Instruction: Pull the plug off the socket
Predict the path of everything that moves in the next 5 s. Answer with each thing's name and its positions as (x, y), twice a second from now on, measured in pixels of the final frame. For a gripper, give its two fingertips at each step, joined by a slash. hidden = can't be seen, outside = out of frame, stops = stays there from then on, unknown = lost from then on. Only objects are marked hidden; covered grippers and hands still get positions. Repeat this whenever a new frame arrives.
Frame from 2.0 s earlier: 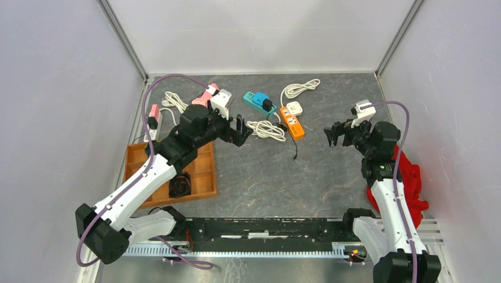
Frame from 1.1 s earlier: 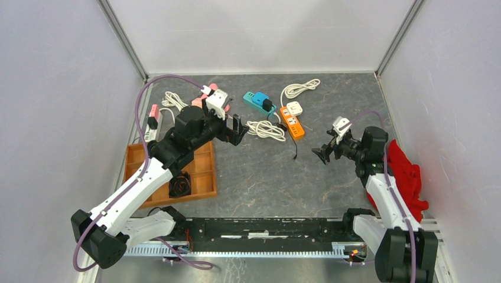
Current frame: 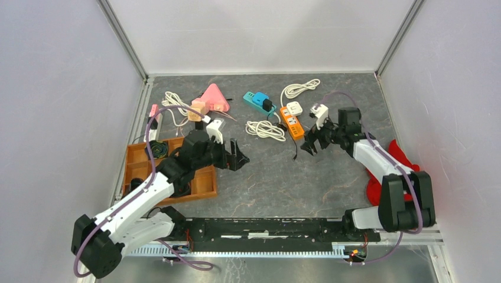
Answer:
orange power strip: (292, 123) (292, 123) (292, 123) (292, 123) (293, 123) (296, 122) (303, 117) (314, 109) (325, 112) (320, 148) (313, 163)
white square plug adapter: (294, 109) (294, 109) (294, 109) (294, 109) (294, 108) (295, 106) (302, 101) (313, 94) (325, 95) (315, 132) (308, 146)
robot's left gripper: (232, 155)/(248, 159) (228, 137)/(247, 144) (222, 142)/(241, 150) (220, 142)/(240, 150) (220, 142)/(240, 150) (220, 142)/(239, 150) (219, 141)/(239, 149) stops
robot's right gripper: (302, 146)/(314, 133) (290, 123)/(303, 112) (291, 129)/(303, 121) (291, 131)/(303, 123) (291, 132)/(301, 125) (295, 130)/(303, 124) (307, 123)/(315, 117) (319, 115)/(327, 109) (327, 122)/(335, 116) (323, 157)/(330, 150) (318, 169)/(323, 160)

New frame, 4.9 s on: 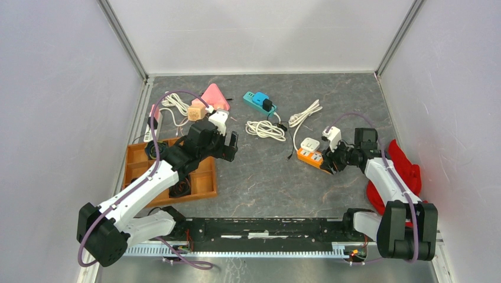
orange power strip: (315, 161) (304, 170) (296, 176) (286, 182) stops
white square plug adapter: (310, 145) (299, 153) (294, 159) (290, 166) stops
robot's left gripper: (216, 141)/(236, 148) (215, 140)/(235, 148) (215, 140)/(235, 148) (219, 141)/(239, 149) (238, 159)/(253, 160) (258, 176)/(275, 179) (276, 179)/(298, 179) (275, 184)/(295, 184) (276, 184)/(293, 184) stops
robot's right gripper: (320, 166)/(326, 158) (312, 177)/(315, 168) (306, 190)/(306, 174) (298, 199)/(293, 181) (291, 183)/(290, 162) (301, 152)/(309, 140) stops

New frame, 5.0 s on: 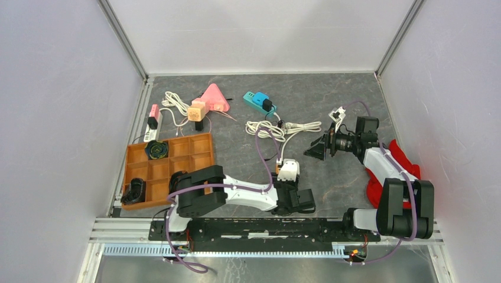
orange power strip: (285, 184) hidden (276, 186) (279, 188) (283, 194) (284, 196) (285, 196) (286, 197) (287, 199) (287, 199) (289, 203)
white square plug adapter: (291, 168) (296, 175) (291, 176) (293, 178) (298, 185) (298, 184) (299, 183) (299, 183) (299, 186) (299, 184) (297, 174)
robot's left gripper: (276, 185)/(289, 186) (275, 186)/(287, 191) (271, 185)/(281, 191) (275, 188)/(283, 194) (279, 196)/(286, 201) (280, 195)/(287, 200) (281, 196)/(288, 201) (282, 196)/(289, 201) (282, 198)/(289, 204) (283, 199)/(290, 204) (284, 204)/(290, 209)
robot's right gripper: (304, 152)/(311, 144) (304, 152)/(310, 142) (300, 167)/(303, 144) (300, 190)/(295, 165) (300, 193)/(295, 171) (299, 189)/(295, 174) (298, 186)/(296, 176) (296, 187)/(295, 181) (296, 187)/(295, 183) (296, 185)/(295, 182) (293, 175)/(292, 172)

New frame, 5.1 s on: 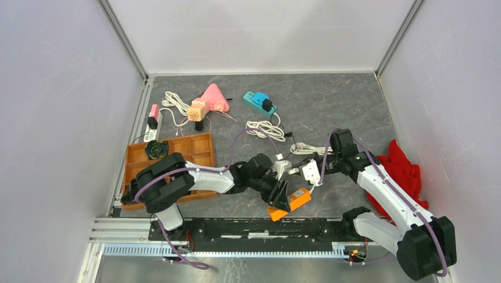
orange power strip: (289, 204) (288, 202) (287, 180) (286, 158) (285, 143) (281, 143) (277, 140) (275, 140) (275, 143) (277, 150) (278, 155)
white square plug adapter: (296, 170) (296, 168) (315, 152) (335, 136) (351, 132) (357, 141) (359, 143) (359, 144) (359, 144) (359, 144) hidden
robot's left gripper: (284, 206)/(290, 211) (283, 204)/(289, 209) (274, 199)/(281, 204) (276, 167)/(283, 173) (280, 143)/(287, 149) (274, 143)/(281, 149) (272, 140)/(280, 146) (269, 140)/(277, 147) (269, 143)/(275, 153) (270, 150)/(275, 161) (273, 154)/(278, 166)
robot's right gripper: (292, 172)/(291, 168) (292, 169)/(291, 165) (303, 145)/(303, 141) (331, 121)/(333, 119) (351, 130)/(353, 130) (359, 135)/(361, 136) (355, 137)/(366, 140) (354, 127)/(371, 122) (312, 140)/(319, 115) (297, 162)/(293, 138) (293, 166)/(289, 143)

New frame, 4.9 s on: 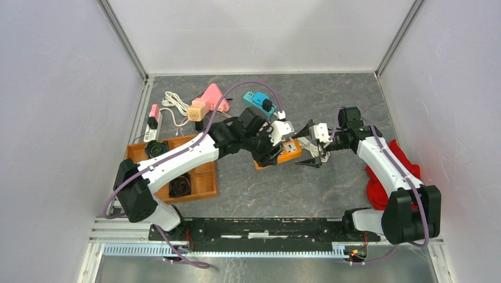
orange power strip: (278, 154) (280, 159) (280, 160) (280, 162) (281, 162) (298, 120) (317, 74) (337, 42) (348, 38) (352, 59) (356, 80)
robot's left gripper: (272, 152)/(276, 164) (274, 156)/(278, 167) (273, 157)/(278, 168) (274, 159)/(278, 171) (270, 150)/(278, 171) (264, 136)/(274, 158) (249, 96)/(268, 115) (246, 107)/(264, 123) stops
robot's right gripper: (295, 162)/(292, 138) (293, 168)/(287, 146) (293, 169)/(287, 148) (292, 164)/(288, 152) (293, 164)/(289, 151) (301, 154)/(299, 142) (318, 112)/(322, 100) (339, 48)/(350, 36) (353, 58)/(364, 51) (358, 79)/(368, 73) (352, 94)/(362, 89)

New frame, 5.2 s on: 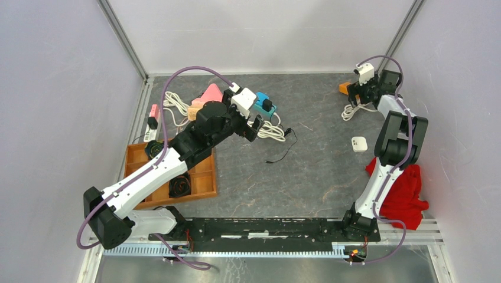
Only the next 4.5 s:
orange power strip: (357, 88) (360, 87) (364, 87) stops
robot's left gripper: (244, 106)/(263, 122) (244, 106)/(263, 122) (246, 108)/(265, 124) (257, 110)/(275, 123) (267, 114)/(285, 118) (258, 100)/(274, 94) (256, 98)/(271, 91) (259, 106)/(273, 99) (254, 103)/(272, 98) (240, 90)/(261, 95)
robot's right gripper: (350, 99)/(366, 90) (351, 90)/(371, 79) (328, 126)/(343, 112) (324, 134)/(336, 119) (324, 135)/(336, 119) (324, 135)/(336, 119) (323, 136)/(335, 120) (322, 137)/(334, 121) (321, 138)/(332, 121) (305, 123)/(315, 104)

